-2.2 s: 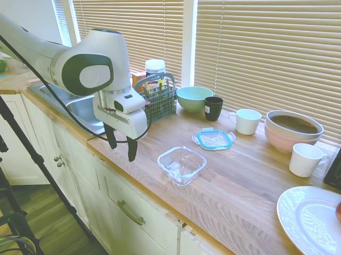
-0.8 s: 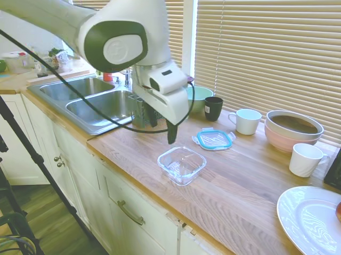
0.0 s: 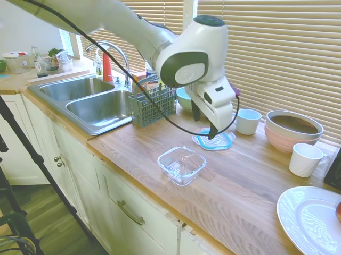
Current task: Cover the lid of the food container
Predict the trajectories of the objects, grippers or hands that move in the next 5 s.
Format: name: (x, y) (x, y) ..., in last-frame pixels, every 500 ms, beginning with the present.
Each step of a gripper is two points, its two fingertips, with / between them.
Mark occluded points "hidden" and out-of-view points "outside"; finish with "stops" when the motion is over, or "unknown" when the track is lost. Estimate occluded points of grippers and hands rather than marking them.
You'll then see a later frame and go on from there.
gripper: (210, 135)/(198, 119) (215, 139)/(205, 123) (223, 140)/(213, 124) (226, 144)/(217, 128) (227, 141)/(218, 125) (220, 149)/(212, 132) (219, 152)/(211, 134) (221, 150)/(213, 133) (223, 149)/(215, 132) (224, 149)/(218, 136) (224, 148)/(221, 140)

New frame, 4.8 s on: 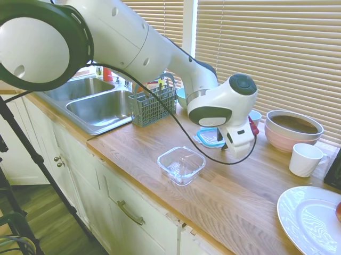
clear lid with blue rim: (213, 138) (212, 136) (214, 137) (219, 138) (231, 143) (239, 151) (228, 156) (207, 150) (197, 145) (197, 147) (196, 151)
gripper: (225, 148)/(220, 139) (223, 146)/(221, 142) (222, 143)/(222, 143) (225, 136)/(225, 136) (236, 127)/(236, 127) (256, 130)/(256, 130) (234, 131)/(234, 131) (211, 122)/(211, 122) (199, 116)/(199, 116) (203, 119)/(203, 119) (204, 123)/(204, 123)

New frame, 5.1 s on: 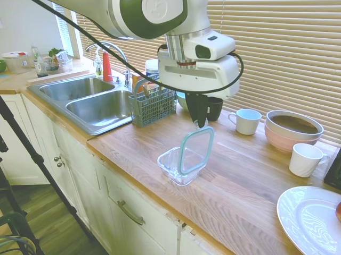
clear lid with blue rim: (196, 151) (194, 152) (192, 150) (187, 150) (183, 152) (186, 156) (190, 159) (196, 162) (203, 166) (206, 167) (209, 167)
square glass food container: (182, 166) (182, 166) (182, 166) (182, 166) (183, 166) (186, 165) (190, 165) (195, 168) (202, 172) (205, 173) (208, 173)
gripper: (202, 123)/(202, 123) (198, 123)/(198, 123) (190, 120)/(190, 120) (178, 124)/(178, 124) (170, 131)/(170, 131) (168, 139)/(168, 139) (170, 143)/(170, 143) (175, 145)/(175, 145) (182, 147)/(182, 147) (189, 151)/(189, 151) (188, 150)/(188, 150)

